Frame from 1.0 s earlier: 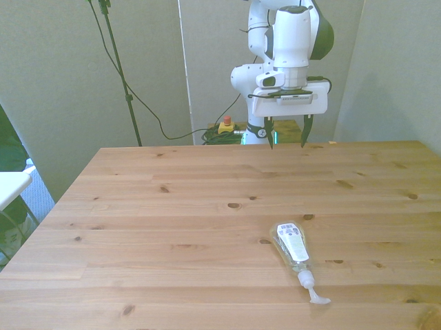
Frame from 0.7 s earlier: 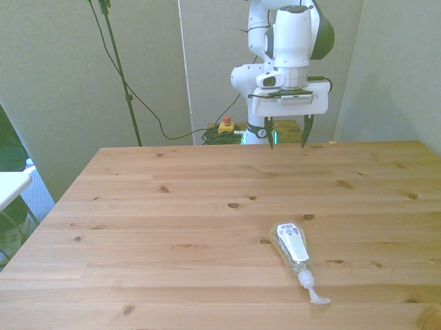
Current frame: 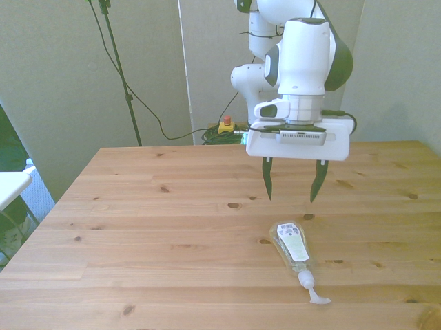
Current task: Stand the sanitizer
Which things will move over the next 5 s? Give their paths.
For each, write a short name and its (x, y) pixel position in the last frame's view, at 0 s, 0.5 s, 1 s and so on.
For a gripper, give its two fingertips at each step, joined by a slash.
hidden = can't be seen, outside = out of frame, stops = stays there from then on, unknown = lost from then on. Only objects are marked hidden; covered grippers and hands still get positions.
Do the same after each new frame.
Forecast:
clear sanitizer pump bottle: (296, 256) (296, 256) (296, 256) (295, 257) (294, 257) (290, 256) (296, 260) (304, 242) (292, 219) (283, 217) (284, 215)
robot gripper: (270, 200)/(311, 202) (273, 247)/(320, 254) (279, 280)/(327, 287) (278, 285)/(319, 291) (278, 290)/(311, 295) (283, 293)/(298, 296) (291, 299)/(308, 303) (300, 256)/(318, 261) (287, 214)/(304, 218) (277, 201)/(292, 206) (276, 194)/(291, 200)

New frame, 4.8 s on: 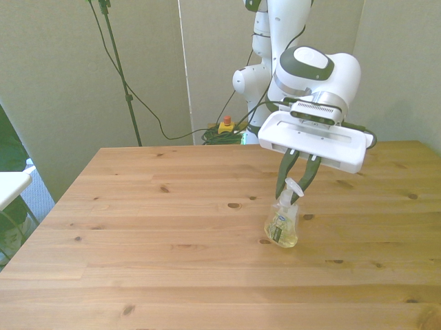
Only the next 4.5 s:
clear sanitizer pump bottle: (283, 219) (285, 210) (265, 221) (266, 229) (269, 231) (264, 232) stops
robot gripper: (276, 199)/(291, 205) (276, 186)/(291, 192) (254, 202)/(268, 208) (256, 211)/(270, 217) (258, 214)/(271, 220) (252, 210)/(280, 223) (249, 217)/(289, 234) (268, 201)/(306, 212) (279, 181)/(315, 186) (265, 151)/(300, 151)

